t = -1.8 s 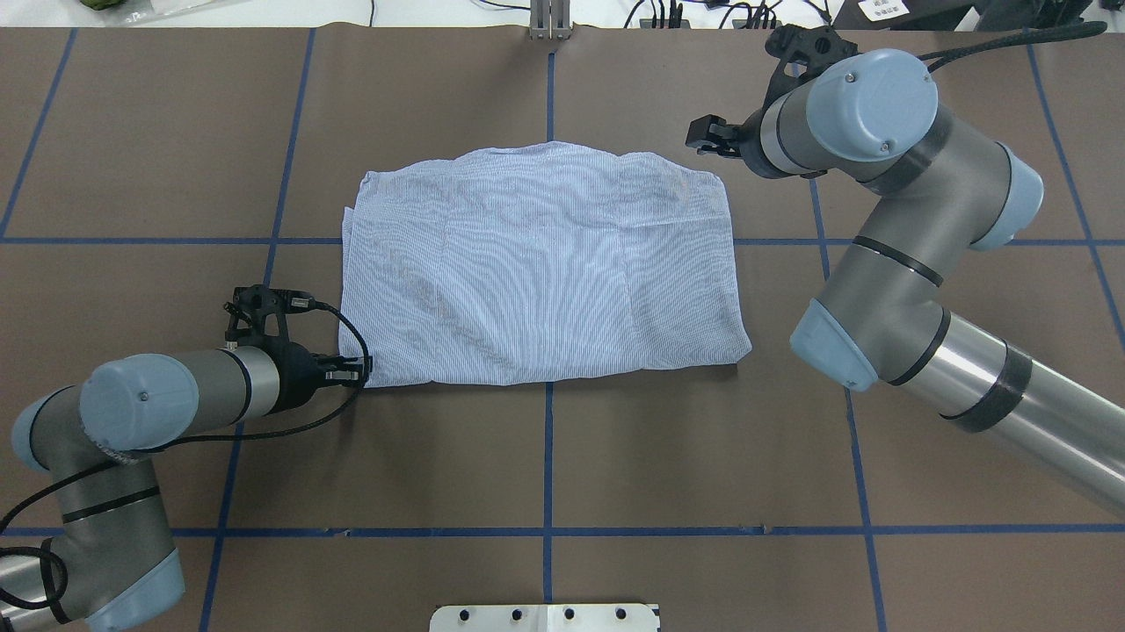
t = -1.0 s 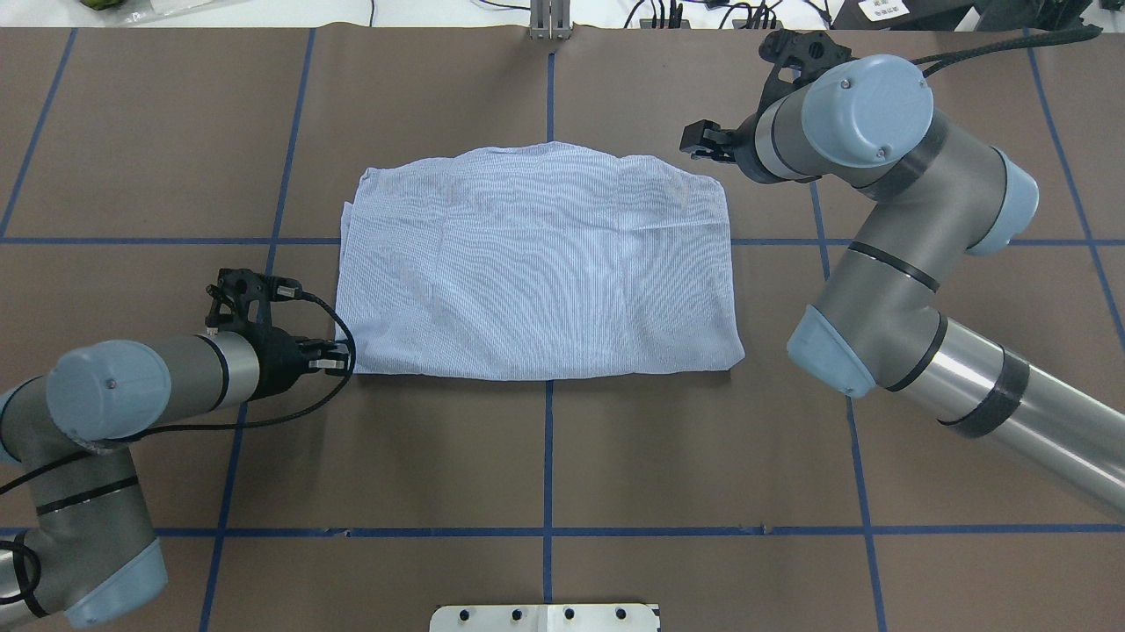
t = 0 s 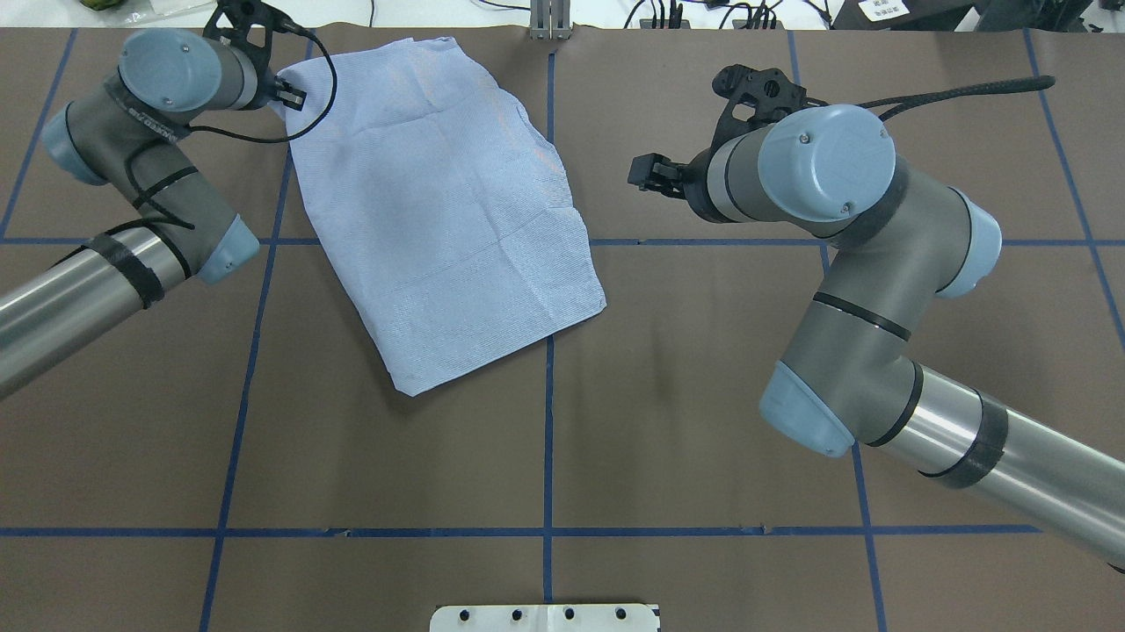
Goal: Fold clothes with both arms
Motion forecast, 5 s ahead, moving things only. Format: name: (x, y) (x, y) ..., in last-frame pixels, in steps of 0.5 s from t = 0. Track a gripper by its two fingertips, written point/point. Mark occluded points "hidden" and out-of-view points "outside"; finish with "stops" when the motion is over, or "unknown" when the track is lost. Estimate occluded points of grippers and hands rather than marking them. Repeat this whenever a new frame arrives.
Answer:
robot's left gripper: (280, 86)/(281, 86) (265, 72)/(296, 89) (219, 89)/(276, 116) (220, 100)/(278, 122) (222, 102)/(280, 124) (222, 104)/(280, 126) (219, 107)/(277, 128) stops
robot's right gripper: (643, 184)/(709, 205) (619, 190)/(684, 215) (565, 218)/(624, 256) (525, 258)/(571, 297) (520, 275)/(560, 310) (521, 288)/(561, 322) (526, 285)/(564, 317) (530, 287)/(568, 318) (528, 289)/(565, 319) (531, 293)/(558, 315) (540, 301)/(542, 302)

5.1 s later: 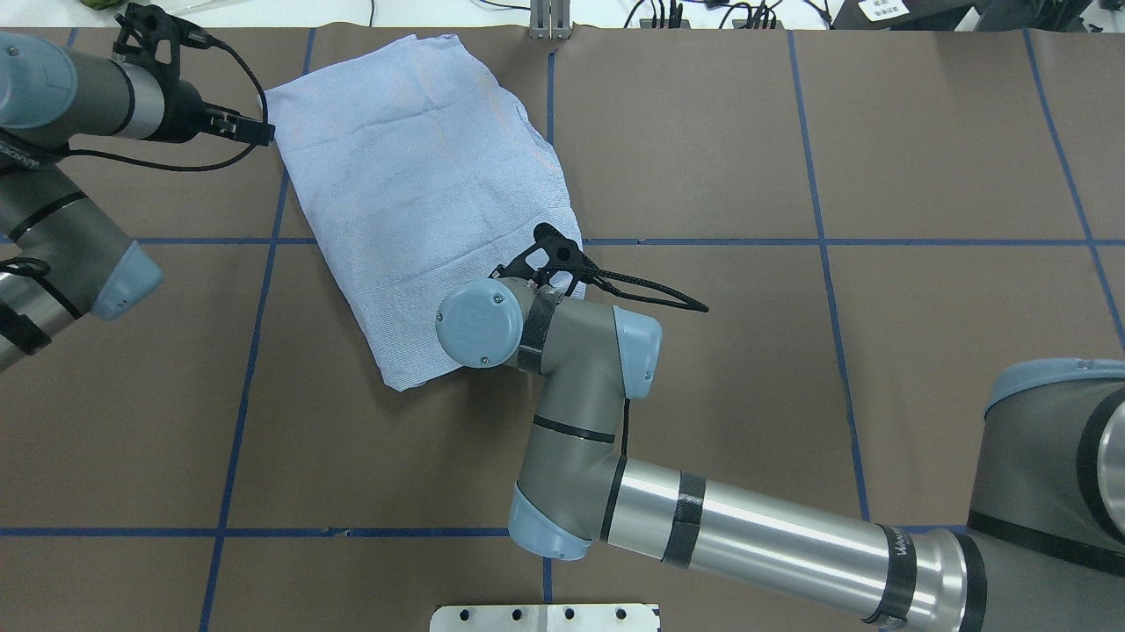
robot's left gripper: (215, 110)/(273, 131) (257, 172)/(314, 182) (315, 314)/(371, 310) (374, 384)/(424, 374) (402, 386)/(426, 380) (381, 366)/(417, 355) (367, 366)/(413, 347) (373, 370)/(416, 353) (393, 368)/(410, 362) (412, 370)/(414, 369) (464, 369)/(464, 369)
robot's right gripper: (538, 300)/(540, 301) (531, 294)/(533, 296) (531, 292)/(533, 294) (531, 291)/(532, 292) (531, 291)/(532, 292) (533, 291)/(535, 293) (535, 292)/(537, 293) (534, 292)/(536, 293) (534, 292)/(536, 293) (540, 294)/(541, 295) (578, 312)/(579, 313)

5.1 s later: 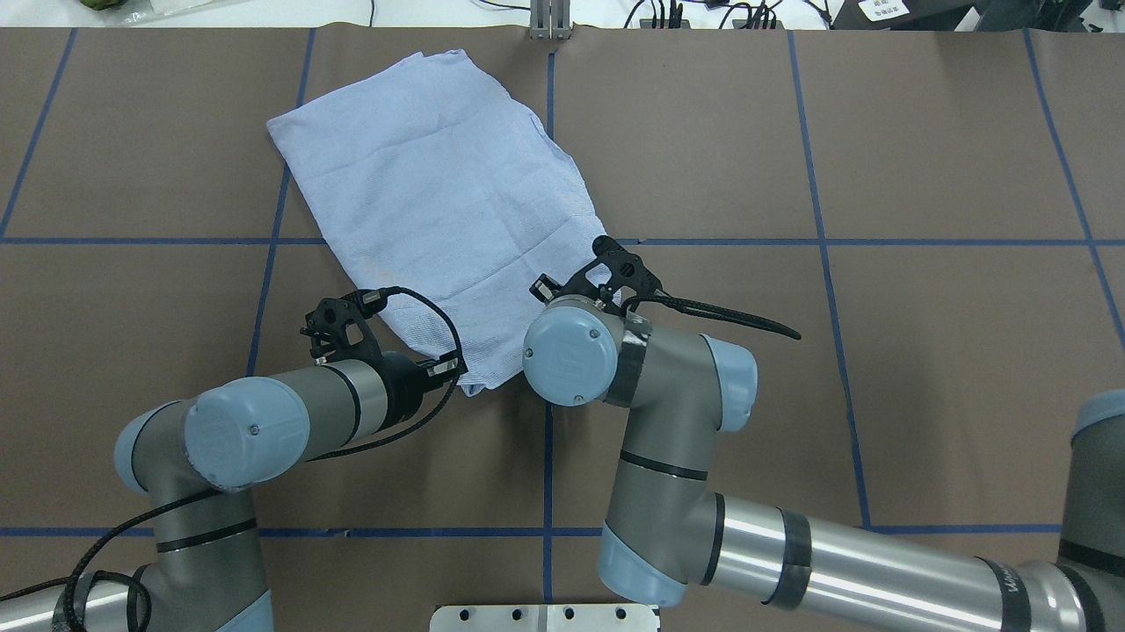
light blue striped shirt: (450, 214) (495, 297) (525, 361) (527, 374) (519, 352) (506, 330) (501, 322) (501, 314) (501, 306) (500, 300) (499, 296)
robot's left gripper: (474, 376)/(474, 376) (509, 429)/(509, 429) (497, 470)/(498, 470) (479, 484)/(480, 484) (471, 456)/(471, 456) (434, 363)/(434, 363) (402, 280)/(402, 280) (399, 249)/(399, 248) (384, 236)/(385, 236) (382, 236)/(382, 236) (358, 215)/(399, 217)
robot's right gripper: (584, 322)/(586, 324) (600, 410)/(602, 411) (619, 491)/(621, 493) (632, 478)/(634, 479) (628, 421)/(631, 423) (606, 326)/(609, 327) (567, 254)/(570, 256) (544, 223)/(546, 224) (529, 204)/(531, 205) (518, 196)/(533, 203) (480, 177)/(537, 200)

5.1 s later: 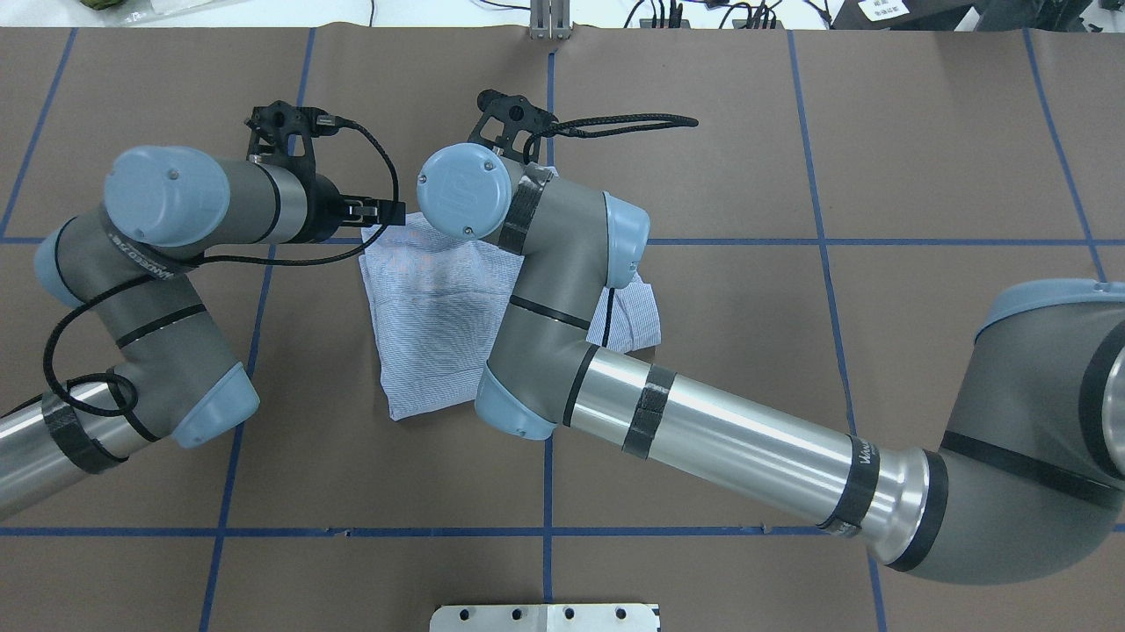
robot's left gripper: (349, 212)/(400, 216) (326, 211)/(386, 220) (282, 219)/(342, 234) (272, 222)/(332, 237) (272, 222)/(332, 238) (272, 222)/(332, 238) (271, 222)/(331, 238) (265, 224)/(327, 239) (197, 224)/(262, 252) outside/(67, 215) outside
robot's right gripper: (475, 181)/(536, 204) (473, 195)/(535, 214) (545, 209)/(609, 222) (570, 268)/(634, 282) (569, 300)/(632, 312) (568, 304)/(629, 316) (561, 289)/(624, 302) (609, 220)/(681, 232) (788, 132)/(864, 129) (1107, 200)/outside outside

